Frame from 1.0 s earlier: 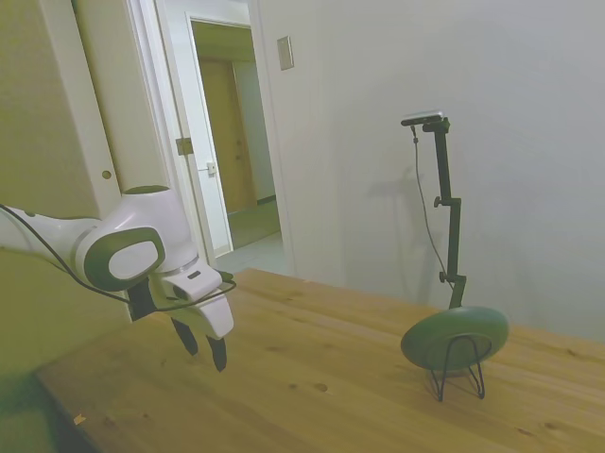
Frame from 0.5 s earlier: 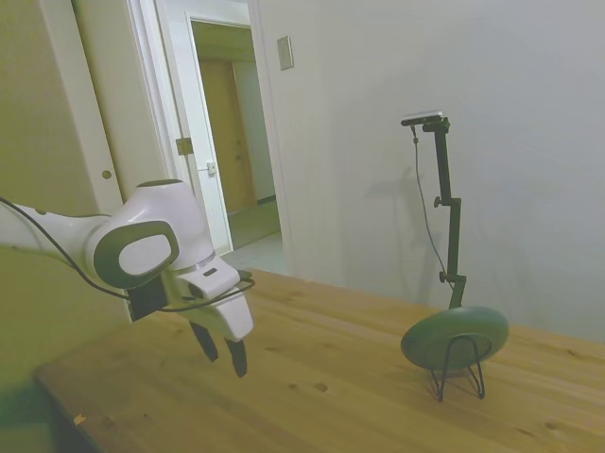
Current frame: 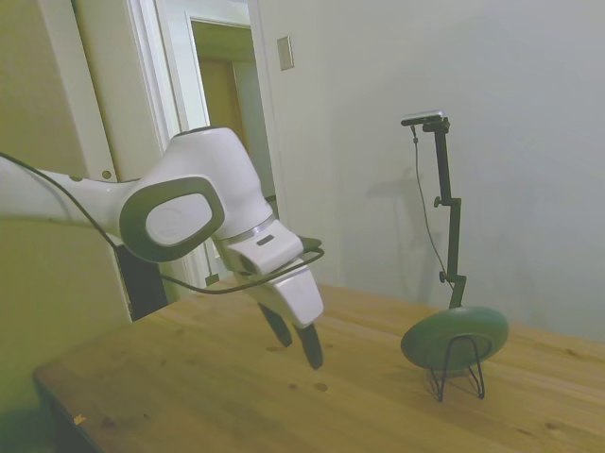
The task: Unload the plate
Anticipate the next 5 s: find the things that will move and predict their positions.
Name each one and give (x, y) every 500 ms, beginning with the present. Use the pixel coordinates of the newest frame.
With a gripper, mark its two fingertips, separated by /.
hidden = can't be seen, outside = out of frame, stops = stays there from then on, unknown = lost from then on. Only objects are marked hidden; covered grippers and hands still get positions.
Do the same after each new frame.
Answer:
green plate: (455, 339) (455, 339) (455, 339) (455, 339) (455, 339) (455, 339) (455, 339) (455, 340) (457, 343) (445, 316) (425, 268)
gripper: (325, 363)/(297, 342) (392, 347)/(358, 327) (454, 306)/(422, 287) (480, 302)/(451, 283) (478, 315)/(453, 298) (471, 327)/(447, 310) (473, 335)/(450, 317) (473, 339)/(457, 326) (472, 338)/(469, 335) (473, 328)/(473, 328) (469, 283)/(469, 282)

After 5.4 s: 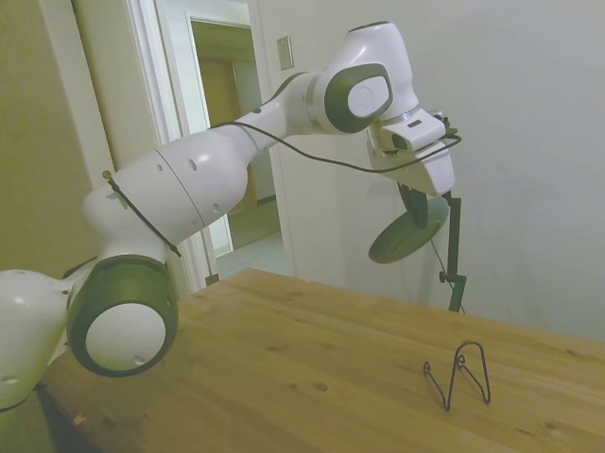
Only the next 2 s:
green plate: (408, 230) (390, 265) (372, 300) (376, 317) (377, 321)
gripper: (425, 226)/(424, 226) (393, 245)/(392, 245) (390, 299)/(389, 298) (399, 323)/(399, 322) (402, 337)/(402, 337)

